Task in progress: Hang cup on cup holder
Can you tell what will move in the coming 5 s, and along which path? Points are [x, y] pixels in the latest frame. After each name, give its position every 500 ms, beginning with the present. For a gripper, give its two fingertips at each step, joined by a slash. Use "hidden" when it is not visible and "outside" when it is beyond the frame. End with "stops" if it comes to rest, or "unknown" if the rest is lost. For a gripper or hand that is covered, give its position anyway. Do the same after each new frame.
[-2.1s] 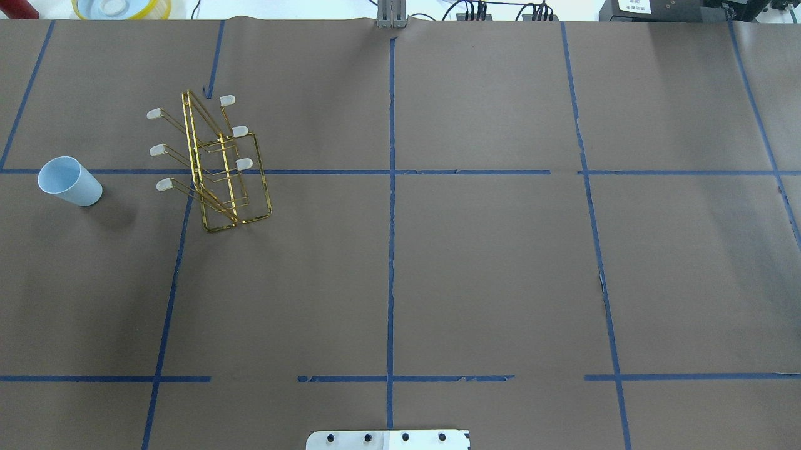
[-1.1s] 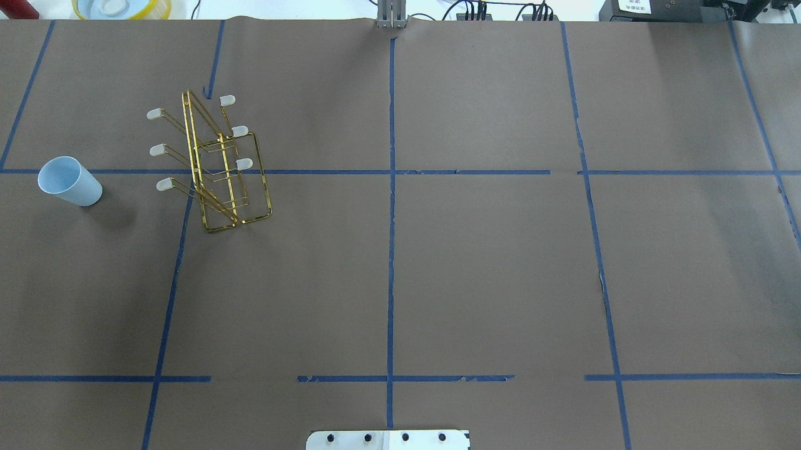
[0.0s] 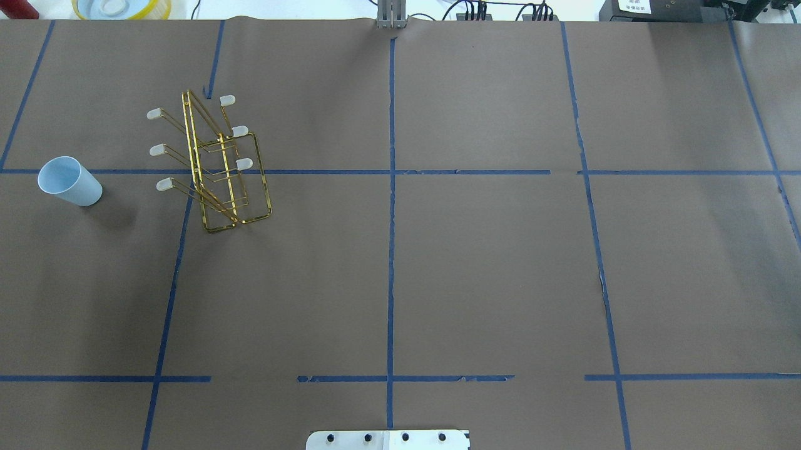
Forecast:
robot's left gripper: outside outside outside outside/[1, 103] [5, 130]/[54, 121] outside/[39, 129] outside/[39, 141] outside/[54, 169] [10, 190]/[63, 184] [26, 194]/[77, 188] [39, 199]/[89, 193]

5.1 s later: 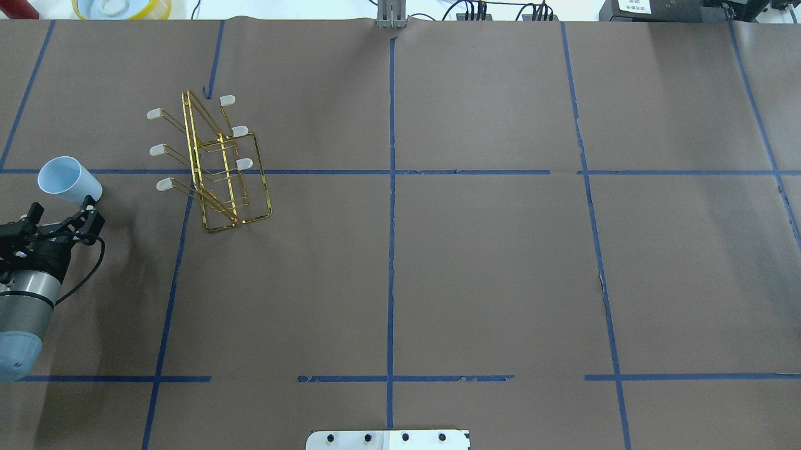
light blue cup: [70, 181] [70, 181] [70, 181] [70, 181] [69, 180] [69, 179] [70, 176] [74, 170] [76, 162] [63, 147] [43, 132]
robot's left gripper: [42, 203]/[91, 198] [43, 208]/[91, 203] [41, 195]/[88, 188] [47, 192]/[93, 184] [49, 183]/[95, 174] [56, 180]/[101, 171] [59, 179]/[101, 172] [65, 173]/[98, 168] [72, 162]/[108, 162] [50, 140]/[92, 150] [21, 117]/[65, 139]

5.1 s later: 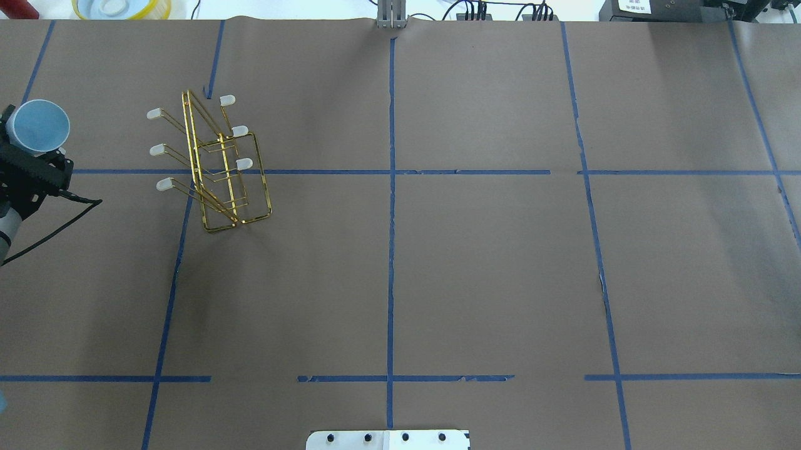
light blue cup: [38, 127] [32, 132] [26, 136] [26, 141] [49, 148] [71, 155] [99, 161] [121, 168] [134, 169] [149, 171] [156, 173]
robot's left gripper: [14, 108]/[57, 133] [5, 92]/[40, 122] [3, 97]/[24, 124] [13, 108]/[14, 130] [53, 124]/[42, 142] [75, 135]/[58, 150] [107, 139]/[87, 153] [129, 146]/[108, 159] [143, 148]/[121, 161] [160, 151]/[137, 163] [164, 153]/[142, 165]

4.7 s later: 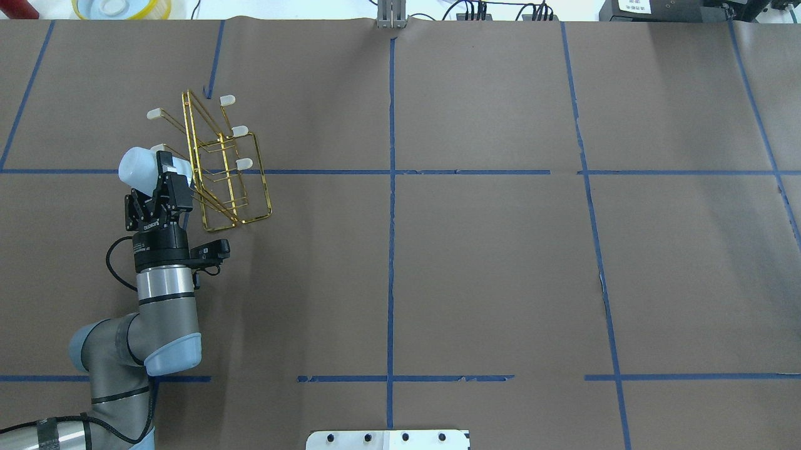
light blue cup: [155, 172] [156, 174] [156, 174] [156, 174] [175, 192] stops
robot's left gripper: [163, 152]/[141, 164] [164, 153]/[143, 165] [165, 153]/[143, 165] [165, 154]/[144, 166] [168, 156]/[140, 172] [133, 153]/[110, 171] [48, 145]/[58, 167] [30, 148]/[81, 174] [51, 170]/[116, 189] [74, 196]/[129, 209] [96, 208]/[140, 224]

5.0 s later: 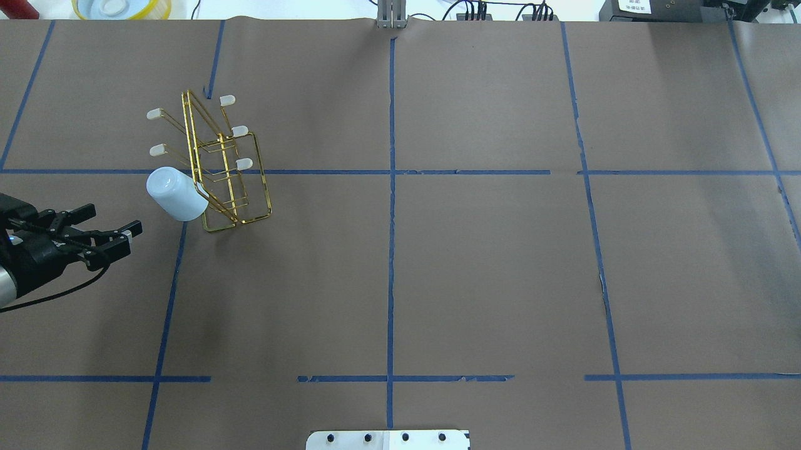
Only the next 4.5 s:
robot's left gripper: [96, 208]/[139, 225] [70, 220]/[107, 235] [20, 228]/[53, 238] outside outside outside outside outside outside outside

